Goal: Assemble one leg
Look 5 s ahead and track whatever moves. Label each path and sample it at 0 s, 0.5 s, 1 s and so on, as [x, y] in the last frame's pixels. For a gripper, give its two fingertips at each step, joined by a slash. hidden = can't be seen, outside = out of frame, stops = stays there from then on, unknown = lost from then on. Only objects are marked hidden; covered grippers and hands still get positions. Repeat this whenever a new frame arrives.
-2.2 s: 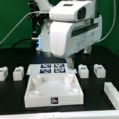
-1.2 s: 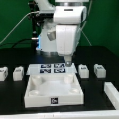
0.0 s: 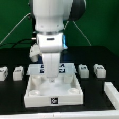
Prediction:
white square tabletop: [54, 90] [54, 90] [54, 91] [54, 92] [56, 94] [70, 97] [84, 99] [87, 99] stops
gripper: [52, 81]/[51, 71] [53, 85]/[52, 75] [53, 83]/[52, 77] [52, 80]/[52, 79] [52, 80]/[52, 79] [64, 83]/[64, 82] [76, 87]/[76, 86] [79, 87]/[79, 86] [79, 89]/[78, 84] [80, 92]/[77, 82] [79, 92]/[77, 81]

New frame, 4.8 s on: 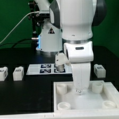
gripper: [79, 92]/[77, 81] [80, 84]/[80, 74] [89, 76]/[100, 69] [89, 74]/[106, 70] [99, 73]/[118, 71] [97, 69]/[115, 67] [96, 69]/[113, 67] [94, 70]/[110, 70] [93, 71]/[109, 70] [97, 71]/[105, 71] [97, 71]/[105, 71]

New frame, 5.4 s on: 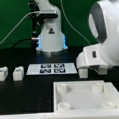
white table leg: [100, 68] [102, 57] [104, 54] [105, 54] [106, 61] [111, 67] [112, 76] [111, 83] [111, 84] [110, 86] [110, 88]
gripper: [97, 68]/[105, 67] [97, 54]/[105, 53] [100, 53]/[108, 52] [100, 54]/[109, 52] [100, 59]/[109, 57] [102, 63]/[113, 61] [107, 77]/[117, 75] [104, 82]/[115, 80] [104, 83]/[114, 81] [104, 84]/[114, 82] [104, 85]/[114, 82]

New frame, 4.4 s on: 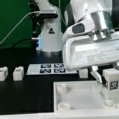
white table leg: [110, 86] [110, 87] [110, 92] [110, 93] [110, 93] [110, 93] [110, 93] [110, 93] [111, 93] [111, 93] [110, 93]
gripper: [104, 84]/[115, 81] [104, 85]/[114, 82] [103, 91]/[114, 89] [104, 91]/[115, 89] [98, 93]/outside [98, 94]/outside [98, 88]/outside [101, 86]/outside [104, 87]/outside [100, 89]/outside [103, 89]/[118, 84]

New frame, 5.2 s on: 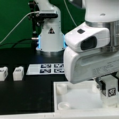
gripper: [104, 89]/[115, 85] [104, 90]/[116, 87] [104, 87]/[115, 89] [108, 86]/[116, 91] [109, 85]/[118, 93] [103, 86]/outside [97, 92]/outside [102, 93]/outside [102, 92]/[115, 94] [101, 90]/[107, 94] [100, 88]/[108, 96]

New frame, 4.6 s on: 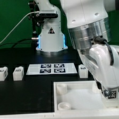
gripper: [102, 89]/[106, 94] [99, 87]/[112, 96] [95, 90]/outside [101, 91]/outside [105, 90]/[118, 90] [106, 90]/[116, 93] [107, 89]/[116, 94] [101, 89]/outside [98, 92]/outside [100, 93]/outside [103, 91]/[116, 90]

